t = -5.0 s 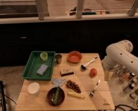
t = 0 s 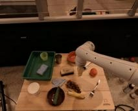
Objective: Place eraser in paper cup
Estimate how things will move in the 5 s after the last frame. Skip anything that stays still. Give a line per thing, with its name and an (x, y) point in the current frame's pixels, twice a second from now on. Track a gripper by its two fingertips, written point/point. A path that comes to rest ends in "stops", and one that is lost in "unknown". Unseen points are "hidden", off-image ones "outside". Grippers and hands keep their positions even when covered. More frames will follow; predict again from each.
robot's right gripper: (79, 76)/(75, 62) (77, 75)/(72, 62) (75, 75)/(71, 63) (75, 76)/(70, 64) (74, 78)/(70, 66) (73, 78)/(69, 66) (76, 80)/(71, 68) (73, 79)/(66, 67) (71, 77)/(66, 68) (68, 74)/(67, 72) (68, 72)/(68, 71)

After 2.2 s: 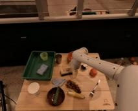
whiteboard eraser: (67, 72) (67, 72) (67, 72) (67, 72) (67, 72) (67, 72) (66, 72) (63, 73) (60, 73) (57, 74) (54, 74)
robot's right gripper: (74, 78)/(69, 66) (75, 79)/(71, 67) (74, 80)/(69, 68) (72, 78)/(66, 67) (70, 76)/(66, 69) (68, 73)/(67, 72) (68, 71)/(67, 70) (67, 69)/(67, 68) (65, 69)/(65, 68) (63, 67)/(62, 67) (58, 68)/(58, 68)

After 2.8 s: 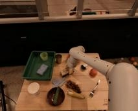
whiteboard eraser: (67, 72) (64, 73) (61, 73) (58, 74) (55, 74) (52, 75) (49, 75) (46, 76) (43, 76) (40, 77) (38, 77)
robot's right gripper: (68, 72)/(68, 71) (67, 70)/(67, 69) (66, 68)/(65, 68) (64, 67)/(63, 67) (59, 68)/(59, 67) (55, 69)/(54, 68) (51, 71)/(50, 70) (47, 74)/(46, 73) (44, 75)/(43, 75) (42, 76)/(41, 76) (40, 77)/(39, 76)

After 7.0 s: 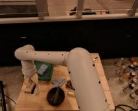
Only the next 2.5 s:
whiteboard eraser: (31, 87) (31, 88) (32, 88) (33, 89) stops
robot's right gripper: (32, 86)/(31, 86) (37, 87)/(27, 87) (41, 87)/(24, 86) (41, 87)/(25, 86) (41, 87)/(25, 85) (41, 87)/(25, 85)

